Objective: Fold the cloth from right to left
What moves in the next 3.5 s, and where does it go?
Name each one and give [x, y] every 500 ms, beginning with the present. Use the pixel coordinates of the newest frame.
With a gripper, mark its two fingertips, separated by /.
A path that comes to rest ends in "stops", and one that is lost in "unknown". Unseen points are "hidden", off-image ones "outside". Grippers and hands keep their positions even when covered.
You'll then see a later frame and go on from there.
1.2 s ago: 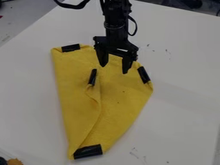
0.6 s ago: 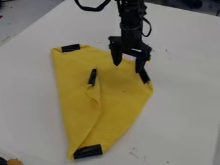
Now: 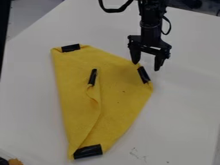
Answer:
yellow cloth with black tape: [97, 95] [97, 95] [97, 95] [97, 95] [98, 95] [96, 96] [92, 99] [90, 100]
black robot gripper: [135, 64]/[156, 71] [140, 68]/[162, 75] [138, 75]/[161, 83] [137, 79]/[156, 85] [138, 80]/[149, 82] [124, 77]/[131, 77] [98, 71]/[106, 71] [77, 86]/[84, 86]

